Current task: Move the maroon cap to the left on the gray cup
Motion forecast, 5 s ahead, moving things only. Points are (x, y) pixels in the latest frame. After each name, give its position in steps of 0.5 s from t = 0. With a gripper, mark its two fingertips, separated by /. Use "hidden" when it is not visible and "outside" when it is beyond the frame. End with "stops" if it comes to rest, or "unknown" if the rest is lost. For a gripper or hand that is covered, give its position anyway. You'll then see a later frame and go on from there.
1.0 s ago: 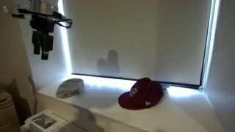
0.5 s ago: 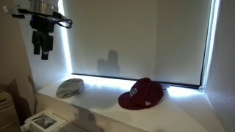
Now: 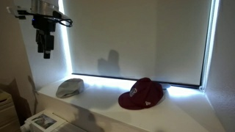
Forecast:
gripper: (48, 58)/(42, 53) (55, 54)/(54, 46) (60, 53)/(62, 44) (68, 50)/(71, 41) (109, 42)/(112, 32) (141, 51)/(146, 40) (135, 69)/(142, 61) (133, 79)/(140, 72) (135, 85)/(143, 78) (137, 87)/(144, 80) (138, 87)/(143, 82)

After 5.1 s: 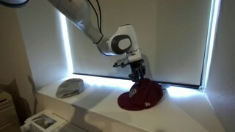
maroon baseball cap: (141, 95) (143, 88) (138, 64) (117, 37) (82, 39) (56, 51) (36, 56) (36, 49) (49, 37) (61, 26) (72, 31)
gripper: (139, 86)/(143, 82) (144, 81)/(144, 80) (139, 56)/(139, 55) (116, 25)/(116, 24) (79, 28)/(79, 27) (48, 41)/(48, 41) (26, 52)/(26, 52) (24, 31)/(24, 30) (35, 3)/(35, 2) (53, 9)/(53, 8) (66, 22)/(66, 21)

